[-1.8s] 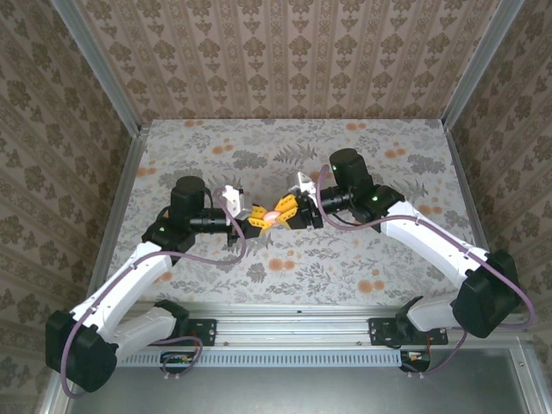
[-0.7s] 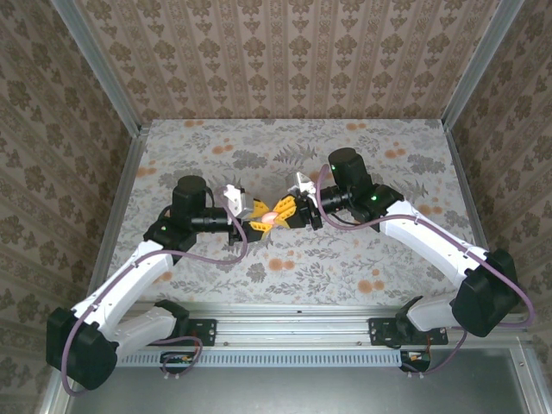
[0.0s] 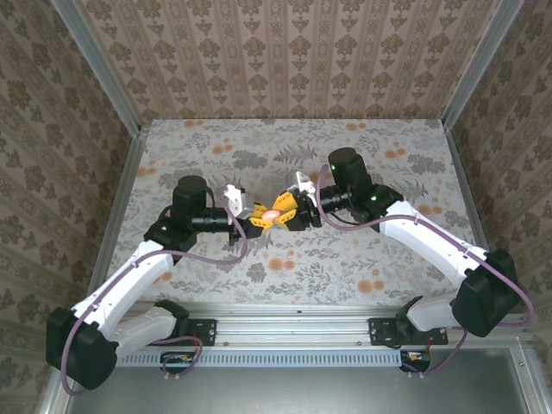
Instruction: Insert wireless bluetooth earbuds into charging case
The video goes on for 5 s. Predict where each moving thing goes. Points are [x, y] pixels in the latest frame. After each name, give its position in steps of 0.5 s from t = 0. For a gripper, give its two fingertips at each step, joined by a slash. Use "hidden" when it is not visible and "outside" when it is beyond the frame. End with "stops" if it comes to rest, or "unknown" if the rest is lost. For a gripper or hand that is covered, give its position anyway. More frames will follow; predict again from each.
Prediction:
pink charging case: [271, 216] [270, 215] [271, 210] [271, 210] [258, 206] [234, 203] [213, 198] [208, 196] stops
robot's left gripper: [272, 216]/[272, 222] [271, 215]/[272, 221] [270, 214]/[271, 220] [270, 213]/[271, 219] [262, 211]/[265, 215] [234, 207]/[237, 209] [214, 201]/[218, 202] [210, 200]/[214, 202] stops
robot's right gripper: [275, 223]/[273, 211] [274, 218]/[273, 207] [275, 202]/[276, 190] [274, 200]/[277, 186] [276, 188]/[282, 173] [284, 180]/[297, 178] [270, 203]/[283, 205] [254, 211]/[265, 212] [250, 217]/[260, 218] [251, 223]/[259, 224] [251, 227]/[259, 227]

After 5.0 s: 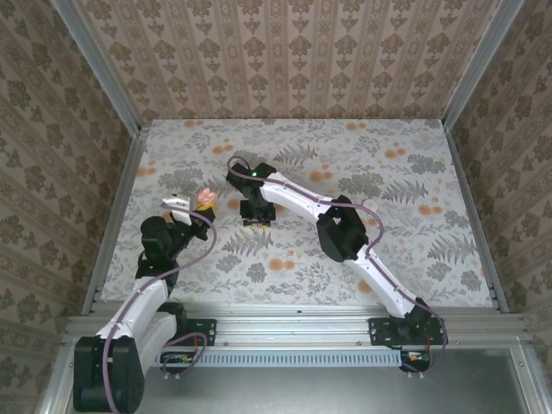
pink charging case: [206, 197] [205, 197] [212, 200] [223, 205] [236, 209] [253, 211] [262, 208] stops
pink earbud: [255, 226] [255, 227] hidden hidden hidden hidden hidden hidden hidden hidden [266, 211]
robot's left gripper: [208, 201]/[212, 202] [206, 201]/[210, 202] [206, 202]/[211, 203] [213, 206]/[217, 208] [238, 215]/[241, 217] [253, 216]/[256, 220] [262, 213]/[265, 217] stops
robot's right gripper: [250, 227]/[259, 227] [251, 227]/[259, 227] [253, 228]/[259, 227] [255, 226]/[260, 226] [274, 216]/[279, 216] [277, 208]/[281, 207] [273, 203]/[277, 200] [266, 209]/[270, 206] [262, 212]/[265, 208] [261, 210]/[265, 206] [265, 203]/[269, 200]

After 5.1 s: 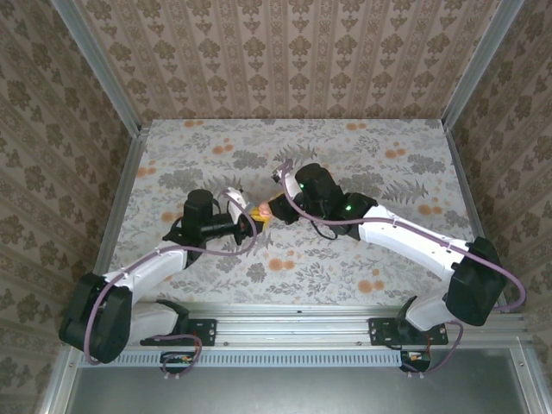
pink charging case: [266, 210] [270, 220] [274, 229] [276, 235] [275, 235] [274, 235] [273, 235] [273, 236] [273, 236] [277, 239] [284, 239]
pink earbud: [266, 211] [270, 222] [274, 232] [276, 238] [275, 238] [274, 238] [273, 238] [273, 239] [273, 239] [277, 241] [284, 241]
robot's left gripper: [267, 214]/[269, 218] [272, 236]/[275, 240] [275, 240]/[277, 244] [275, 240]/[277, 244] [274, 240]/[276, 244] [272, 239]/[275, 243] [271, 239]/[274, 243] [271, 240]/[273, 244] [271, 239]/[273, 243] [273, 243]/[275, 247] [283, 242]/[285, 245]
robot's right gripper: [270, 203]/[274, 200] [310, 225]/[315, 225] [324, 241]/[330, 241] [328, 246]/[335, 245] [325, 234]/[335, 232] [327, 236]/[338, 236] [325, 241]/[335, 241] [327, 246]/[336, 246] [328, 246]/[334, 245] [327, 243]/[332, 243] [314, 231]/[319, 231]

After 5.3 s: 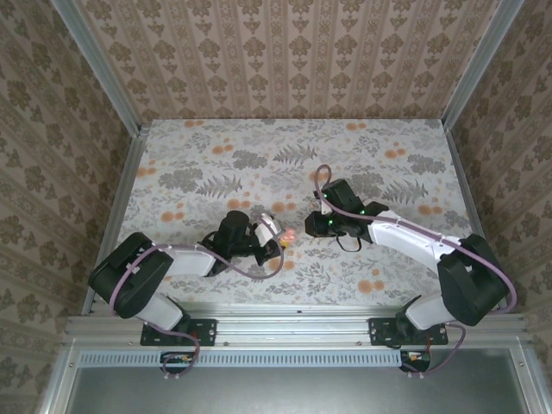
pink charging case: [288, 235] [288, 233] [287, 231] [287, 229] [287, 227] [286, 226] [285, 224] [284, 222] [283, 219] [284, 216] [276, 216]
pink earbud: [288, 237] hidden hidden hidden hidden hidden hidden hidden hidden [284, 216] [274, 217]
robot's left gripper: [286, 239]/[288, 243] [288, 236]/[290, 240] [288, 232]/[290, 236] [289, 230]/[291, 234] [290, 228]/[292, 231] [290, 227]/[292, 231] [290, 226]/[292, 230] [290, 223]/[293, 227] [290, 222]/[292, 225] [288, 220]/[290, 223] [274, 222]/[277, 226]
robot's right gripper: [306, 228]/[310, 228] [290, 225]/[294, 225] [286, 228]/[291, 228] [290, 224]/[294, 224] [287, 224]/[292, 223] [289, 223]/[294, 222] [288, 221]/[293, 220] [287, 221]/[292, 220] [282, 223]/[293, 220] [288, 211]/[299, 208] [298, 206]/[309, 204]

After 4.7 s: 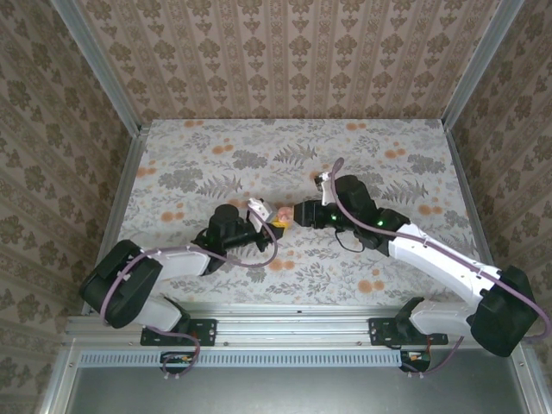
pink charging case: [285, 215] [269, 217] [250, 219] [239, 225] stops
pink earbud: [284, 216] [267, 218] [248, 220] [237, 226] stops
pink earbud: hidden hidden hidden [312, 204] [312, 204] [312, 204] [313, 206] [314, 212] [317, 216] stops
robot's left gripper: [285, 219]/[288, 223] [269, 221]/[272, 224] [249, 223]/[253, 226] [238, 228]/[242, 231] [237, 230]/[241, 233] stops
robot's right gripper: [293, 211]/[303, 210] [303, 206]/[314, 205] [313, 206]/[323, 200] [309, 198]/[319, 196] [304, 201]/[313, 200] [300, 201]/[307, 201] [296, 204]/[302, 203] [299, 212]/[305, 211] [306, 216]/[312, 215] [312, 207]/[321, 206] [324, 198]/[334, 199]

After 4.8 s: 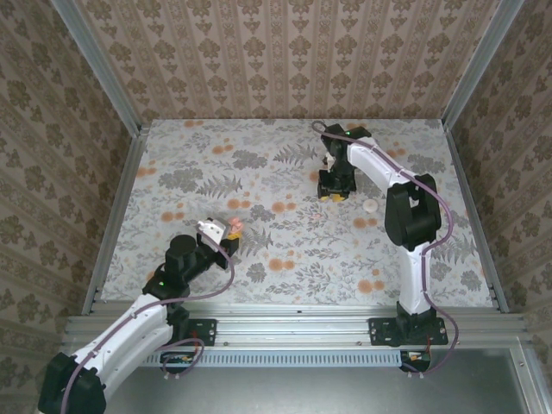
pink charging case: [235, 224] [236, 224] [238, 224] [238, 222] [237, 221] [235, 217] stops
pink earbud: [233, 225] [235, 225] [236, 224] [236, 223] [235, 221] [233, 218] stops
robot's left gripper: [234, 229]/[238, 232] [236, 231]/[240, 233] [237, 228]/[241, 231] [237, 226]/[241, 229] [236, 225]/[240, 228] [233, 221]/[237, 224] stops
robot's right gripper: [322, 200]/[332, 200] [332, 195]/[343, 197] [331, 196]/[342, 198] [320, 202]/[333, 203] [315, 219]/[329, 224] [312, 202]/[324, 210] [306, 200]/[316, 205] [303, 204]/[313, 208] [302, 208]/[311, 211] [302, 216]/[310, 218] [307, 223]/[315, 225]

